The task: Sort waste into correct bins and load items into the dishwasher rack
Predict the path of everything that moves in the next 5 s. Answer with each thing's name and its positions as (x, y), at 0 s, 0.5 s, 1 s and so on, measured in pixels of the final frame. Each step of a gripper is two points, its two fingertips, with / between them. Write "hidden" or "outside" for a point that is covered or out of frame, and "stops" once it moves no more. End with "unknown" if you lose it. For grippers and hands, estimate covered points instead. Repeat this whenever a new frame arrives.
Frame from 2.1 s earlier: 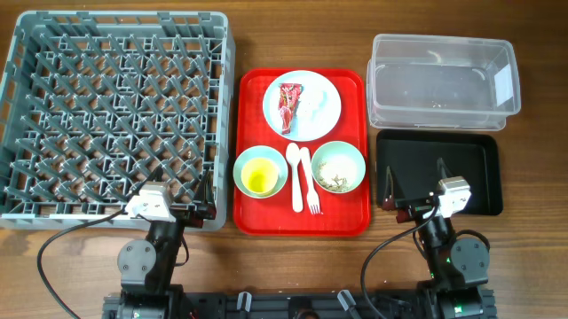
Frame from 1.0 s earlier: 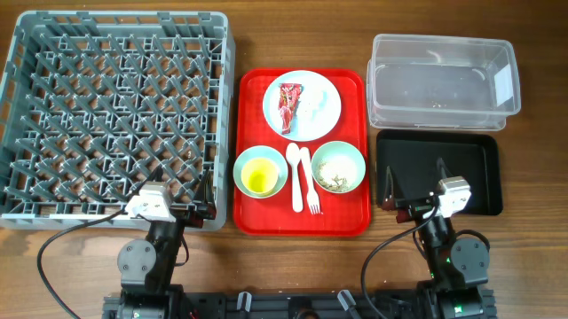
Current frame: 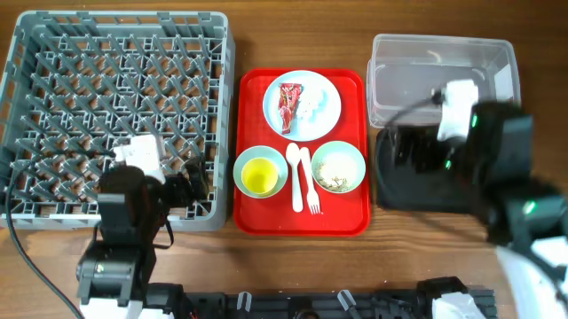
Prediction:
crumpled white napkin: (310, 103) (310, 103) (310, 103) (309, 104) (356, 101) (407, 97) (406, 103) stops
red wrapper: (288, 106) (288, 106) (288, 106) (288, 106) (288, 106) (288, 106) (288, 106) (289, 108) (412, 80) hidden hidden
robot's right gripper: (391, 130)/(442, 124) (364, 116)/(410, 103) (303, 78)/(340, 70) (303, 103)/(322, 103) (356, 60)/(356, 60) (382, 46)/(408, 55) (267, 104)/(296, 103) (291, 118)/(292, 118) (406, 66)/(407, 67) (389, 85)/(425, 95) (297, 178)/(316, 171)

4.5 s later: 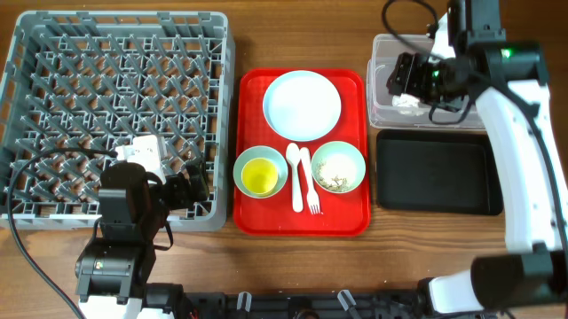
pale green bowl: (338, 167) (339, 170) (340, 174) (360, 162) (398, 147) (419, 147) (428, 132) (430, 122) (434, 92) (438, 63) (466, 14)
rice and food scraps: (335, 174) (337, 177) (338, 180) (358, 168) (403, 159) (426, 173) (427, 167) stops
robot's right gripper: (389, 85)/(425, 95) (297, 178)/(316, 171) (306, 181)/(317, 178) (320, 172)/(320, 172) (396, 138)/(396, 138) (419, 131)/(419, 131) (437, 109)/(437, 110) (442, 100)/(442, 101) (443, 99)/(442, 100) (438, 56)/(438, 56) outside

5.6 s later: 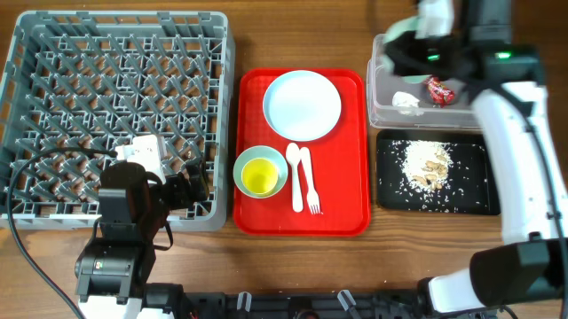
pale green bowl: (411, 49) (310, 110) (306, 113) stops
yellow cup: (259, 175) (259, 175) (259, 175) (262, 176) (282, 143) (289, 117) (268, 132) (253, 135) (232, 128) (186, 135) (137, 159)
robot's left gripper: (156, 166)/(202, 161) (156, 166)/(202, 161) (156, 166)/(202, 161) (157, 167)/(202, 162) (162, 166)/(207, 162) (249, 127)/(264, 138) (267, 128)/(273, 155) (270, 135)/(273, 150) (244, 129)/(249, 136) (180, 155)/(199, 145) (114, 180)/(139, 165)
robot's right gripper: (381, 51)/(381, 51) (292, 116)/(292, 116) (283, 122)/(301, 114) (273, 177)/(285, 173) (303, 144)/(303, 144) (309, 116)/(309, 116) (278, 140)/(278, 140) (276, 140)/(276, 140) (301, 119)/(308, 120) (374, 132)/(390, 136) (429, 139)/(452, 148)

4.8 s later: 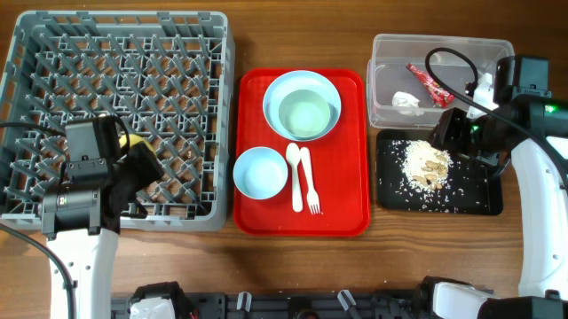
yellow cup: (134, 152) (141, 170) hidden (143, 170) stops
light blue bowl: (260, 172) (260, 172) (260, 172) (260, 172) (254, 158) (224, 104) (169, 87) (144, 97) (142, 105) stops
robot's left gripper: (127, 172)/(152, 158) (130, 182)/(153, 168) (118, 164)/(157, 139) (257, 160)/(289, 166) (285, 177)/(286, 177) (233, 97)/(233, 97) (170, 80)/(170, 80) (138, 95)/(138, 94) (110, 117)/(118, 104) (277, 73)/(312, 94) (310, 122)/(326, 133)

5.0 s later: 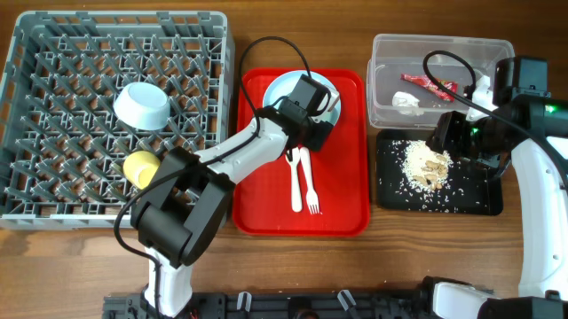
pale green bowl: (304, 113) (282, 104) (192, 72) (185, 79) (178, 86) (171, 93) stops
white plastic spoon: (295, 176) (295, 176) (295, 176) (295, 176) (295, 176) (295, 176) (289, 178) (280, 178) (260, 164) (195, 123) (212, 124)
robot's left gripper: (310, 122)/(326, 133) (314, 93)/(314, 93) (195, 63)/(195, 63) (138, 79)/(136, 63) (193, 86)/(220, 69) (265, 156)/(307, 149) (265, 179)/(291, 176) (279, 176)/(280, 176) (276, 162)/(277, 162) (195, 114)/(195, 114) (192, 113)/(219, 113)

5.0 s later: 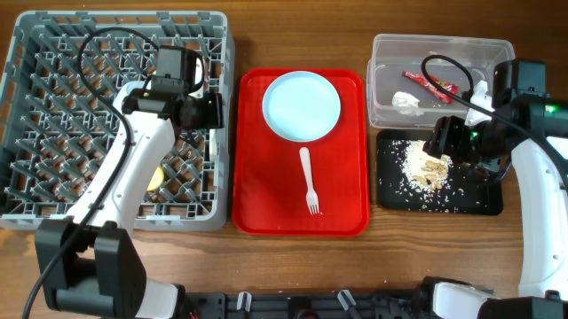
white plastic fork: (309, 181) (309, 181) (309, 181) (309, 181) (309, 181) (305, 181) (280, 160) (241, 138) (206, 123) stops
robot's left gripper: (192, 113)/(219, 113) (277, 130)/(278, 130) (205, 98)/(205, 98) (206, 105)/(215, 104) (285, 144)/(302, 144) (303, 183)/(309, 183) (297, 177)/(298, 177) (199, 116)/(199, 116) (194, 117)/(209, 115) (298, 105)/(322, 117) (304, 147)/(308, 150)

